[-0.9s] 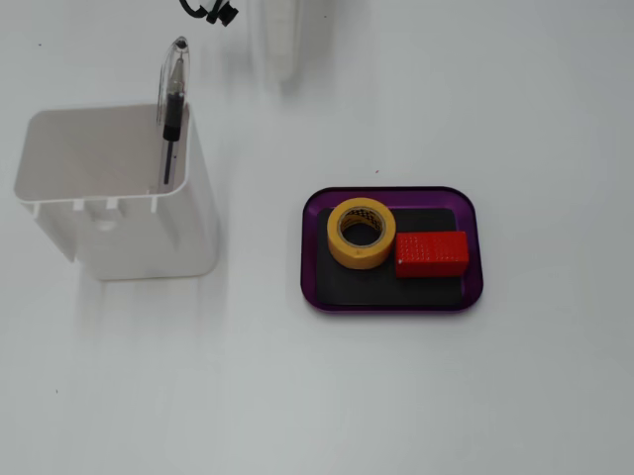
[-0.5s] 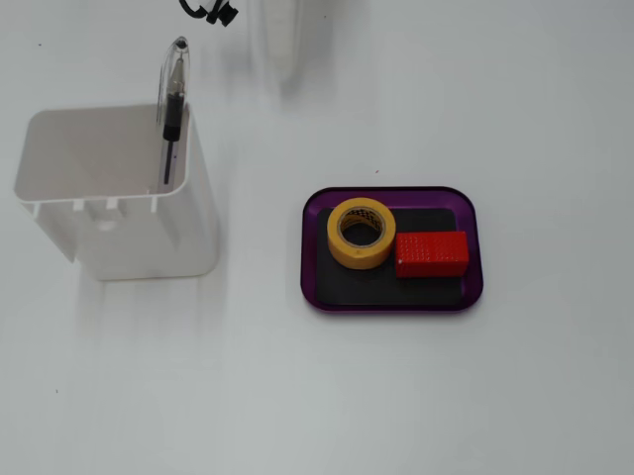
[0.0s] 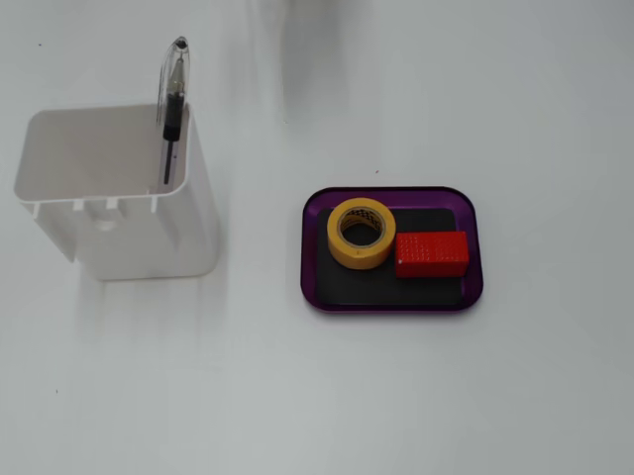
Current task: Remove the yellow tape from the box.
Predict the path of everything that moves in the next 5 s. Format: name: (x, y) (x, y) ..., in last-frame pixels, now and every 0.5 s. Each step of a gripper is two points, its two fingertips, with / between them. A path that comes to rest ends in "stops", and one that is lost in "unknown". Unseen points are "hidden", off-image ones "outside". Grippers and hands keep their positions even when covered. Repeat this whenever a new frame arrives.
yellow tape roll: (361, 233) (361, 233) (361, 233) (361, 233) (361, 233) (364, 231) (368, 231) (369, 231) (369, 231) (371, 229) (379, 219)
white gripper: (280, 8)/(281, 18) (371, 95)/(369, 97) (376, 176)/(372, 163) (375, 218)/(371, 192) (376, 228)/(372, 197) (373, 215)/(371, 196) (379, 179)/(376, 168) (366, 90)/(363, 87) (359, 73)/(357, 70) (377, 192)/(373, 168) (381, 216)/(377, 193)

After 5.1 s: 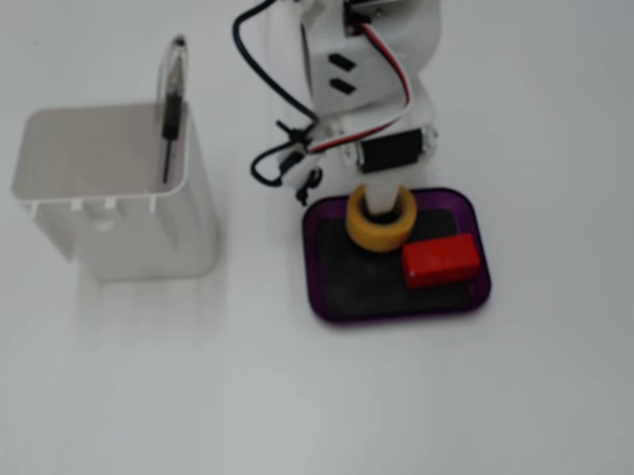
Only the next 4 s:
yellow tape roll: (380, 217) (379, 217) (382, 231) stops

